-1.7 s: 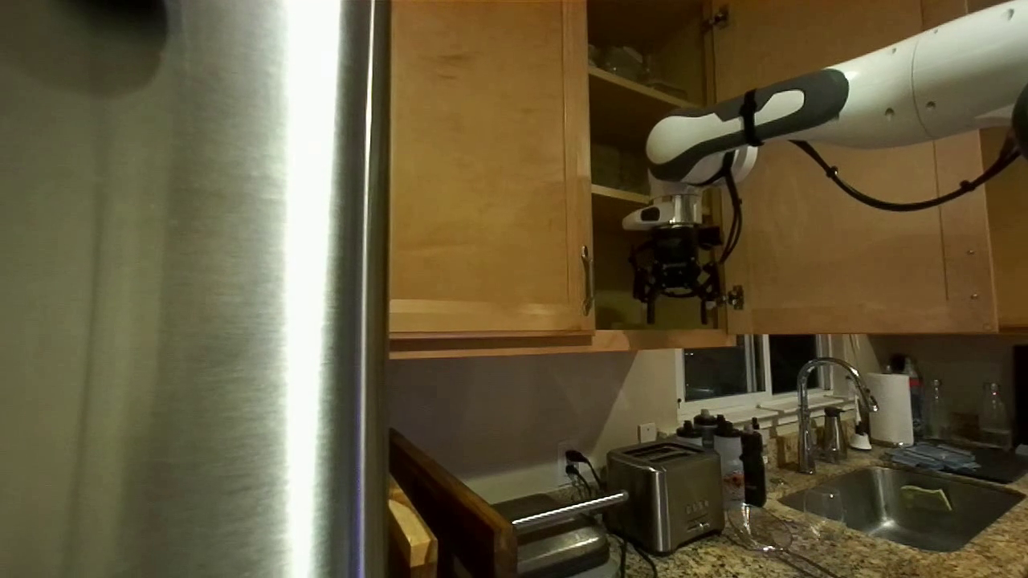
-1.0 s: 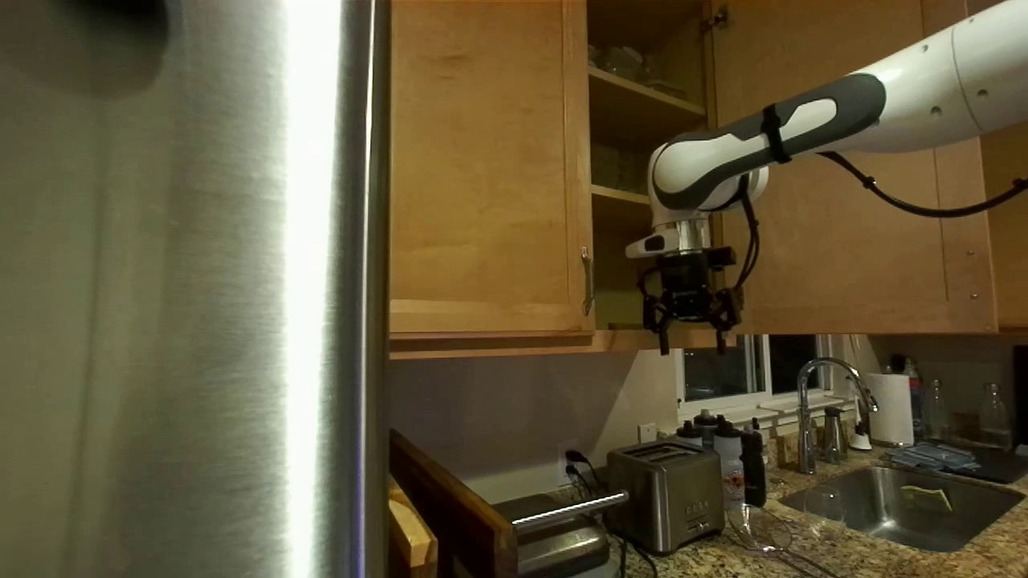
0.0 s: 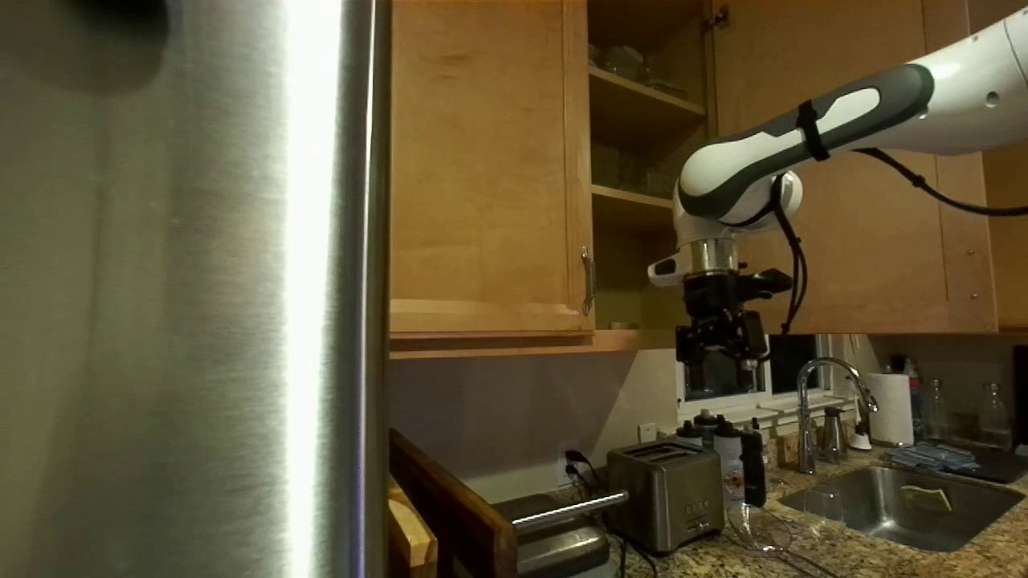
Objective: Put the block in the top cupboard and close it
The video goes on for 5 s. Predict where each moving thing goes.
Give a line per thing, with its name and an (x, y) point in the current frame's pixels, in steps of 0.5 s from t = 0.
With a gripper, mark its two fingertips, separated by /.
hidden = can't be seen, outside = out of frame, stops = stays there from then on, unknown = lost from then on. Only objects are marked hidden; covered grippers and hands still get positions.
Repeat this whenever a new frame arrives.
gripper: (701, 391)/(745, 390) (744, 435)/(780, 440) (768, 452)/(789, 466) (768, 450)/(784, 464) (771, 417)/(757, 422) (837, 387)/(808, 396) (889, 383)/(853, 393) (892, 383)/(857, 393) (962, 370)/(914, 382) (1020, 347)/(962, 362) outside/(972, 341)

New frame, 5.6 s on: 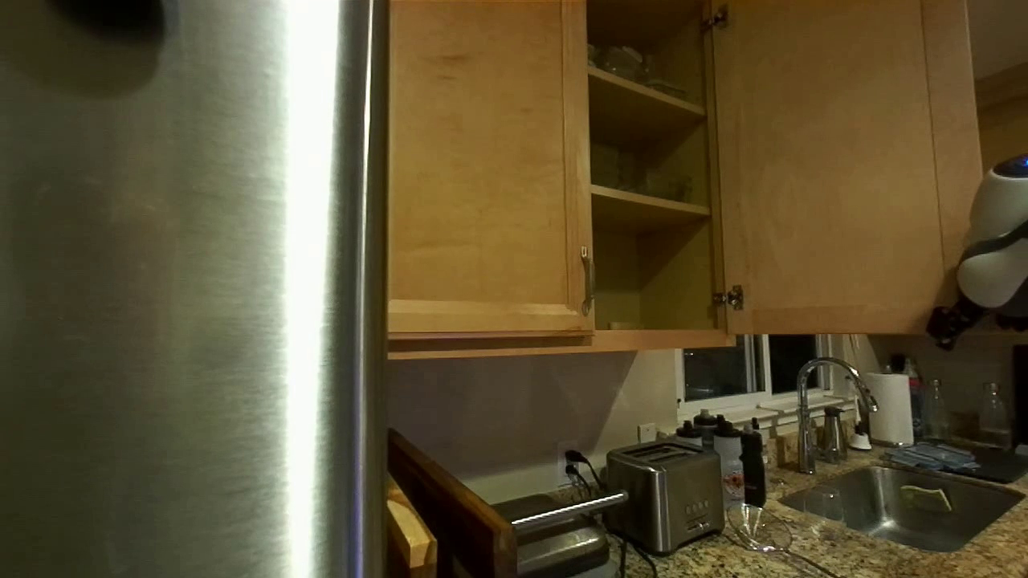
wooden cupboard door: (851, 165) (851, 165) (849, 165) (836, 166) (805, 166) (773, 167) (764, 167) (761, 167) (758, 167) (743, 168) (712, 169)
gripper: (998, 324)/(947, 345) (995, 322)/(949, 346) (993, 322)/(952, 349) (979, 323)/(943, 356) (899, 311)/(880, 350) (832, 328)/(832, 365) (835, 377)/(851, 407) (859, 385)/(873, 412) (859, 386)/(872, 413) (819, 379)/(832, 406) (750, 351)/(770, 379)

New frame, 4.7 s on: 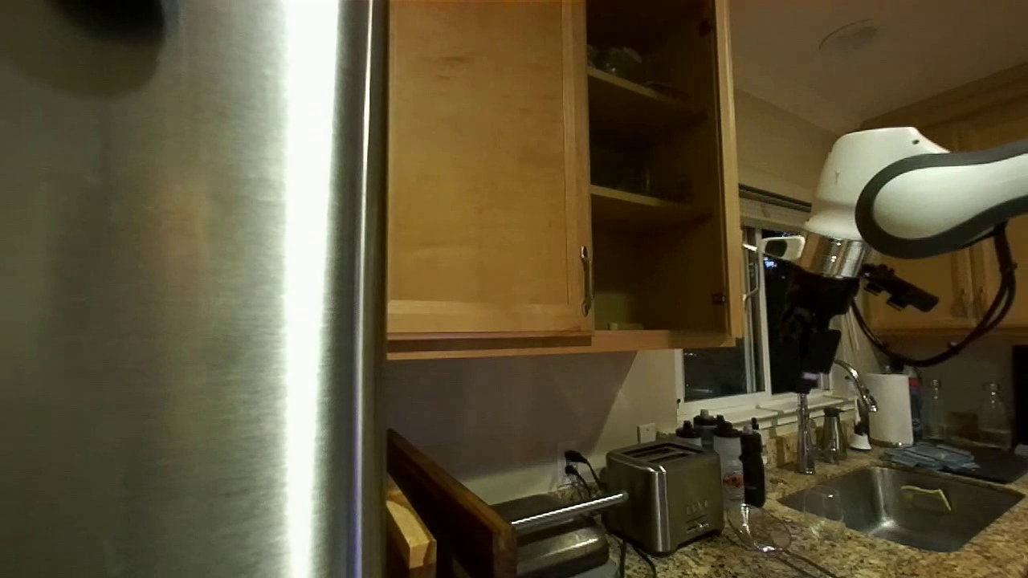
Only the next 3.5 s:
wooden cupboard door: (729, 169) (698, 169) (691, 169) (686, 169) (682, 169) (677, 169) (664, 169) (658, 169)
gripper: (785, 363)/(801, 390) (737, 349)/(759, 378) (733, 358)/(744, 384) (723, 343)/(715, 366) (722, 343)/(713, 365) (681, 295)/(666, 316) (640, 294)/(629, 307) (616, 306)/(614, 309)

